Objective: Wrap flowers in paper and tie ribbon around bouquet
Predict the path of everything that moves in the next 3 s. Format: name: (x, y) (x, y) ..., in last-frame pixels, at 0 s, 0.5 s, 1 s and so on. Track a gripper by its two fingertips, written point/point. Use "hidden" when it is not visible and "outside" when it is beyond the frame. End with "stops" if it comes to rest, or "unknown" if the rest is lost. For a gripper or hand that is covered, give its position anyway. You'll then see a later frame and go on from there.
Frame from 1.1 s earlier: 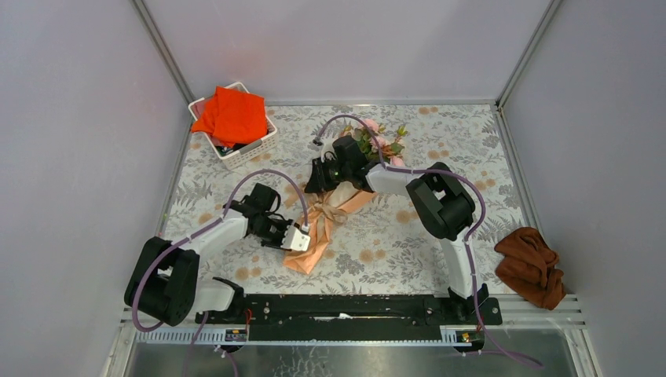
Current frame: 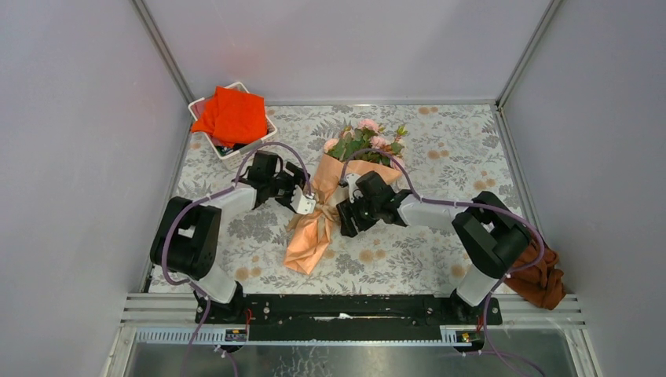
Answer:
pink flower bouquet in peach paper with ribbon: (344, 192) (343, 191) (344, 186) (347, 182) (348, 182) (356, 189) (364, 195)
robot's left gripper: (306, 172)/(300, 192) (310, 184)/(310, 185) (313, 176)/(313, 176) (313, 171)/(313, 171) (314, 174)/(314, 174) (317, 209)/(317, 209) (338, 199)/(335, 231)
robot's right gripper: (342, 233)/(355, 224) (337, 221)/(343, 217) (340, 229)/(340, 229) (339, 236)/(339, 236) (339, 240)/(339, 240) (361, 229)/(374, 224) (385, 197)/(411, 195)

